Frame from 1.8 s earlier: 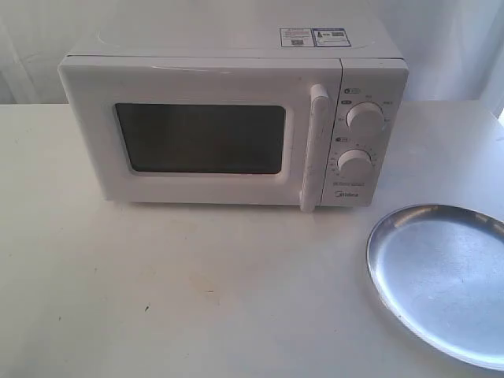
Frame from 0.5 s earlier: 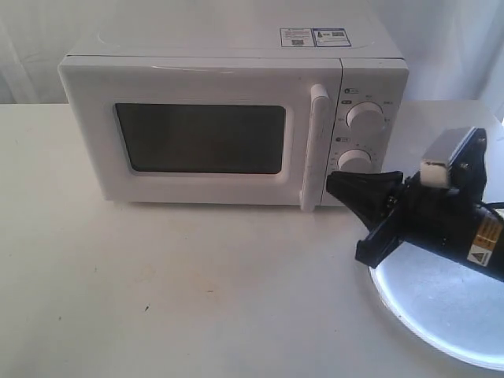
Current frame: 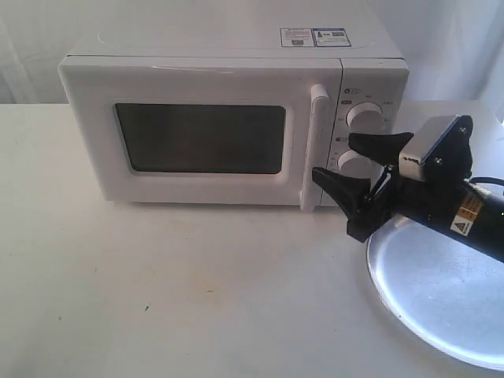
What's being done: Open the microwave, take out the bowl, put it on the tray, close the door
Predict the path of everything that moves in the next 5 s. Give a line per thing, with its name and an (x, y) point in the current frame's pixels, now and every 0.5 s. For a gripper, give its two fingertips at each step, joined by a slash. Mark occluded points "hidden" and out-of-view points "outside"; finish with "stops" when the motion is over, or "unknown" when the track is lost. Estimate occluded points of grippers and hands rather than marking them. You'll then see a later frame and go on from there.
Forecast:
white microwave door: (202, 132) (202, 132) (200, 136) (197, 146) (191, 165) (167, 188) (117, 218) (60, 225) (55, 225) stops
cream bowl: hidden hidden hidden hidden hidden hidden (213, 135) (213, 135) (283, 176) (343, 211) hidden
robot's right gripper: (318, 167)/(352, 135) (280, 167)/(305, 141) (283, 152)/(292, 145) (254, 197)/(259, 189) (245, 241)/(260, 214) (265, 336)/(273, 304) (289, 197)/(302, 183) (187, 171)/(218, 134) (189, 152)/(190, 151) (372, 262)/(373, 260) (406, 264)/(414, 253)

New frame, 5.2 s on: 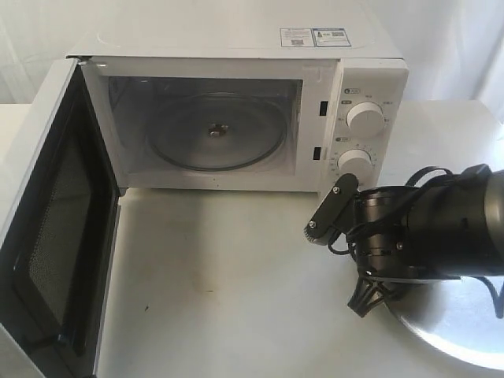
white microwave door: (54, 225) (54, 225) (51, 225) (101, 194) (151, 163) (202, 132) stops
robot's right gripper: (395, 268)/(421, 233) (130, 171)/(132, 169) outside (161, 145)/(161, 145) (278, 115)/(278, 115) (224, 68)/(224, 68) outside (265, 135)/(265, 135) outside outside outside

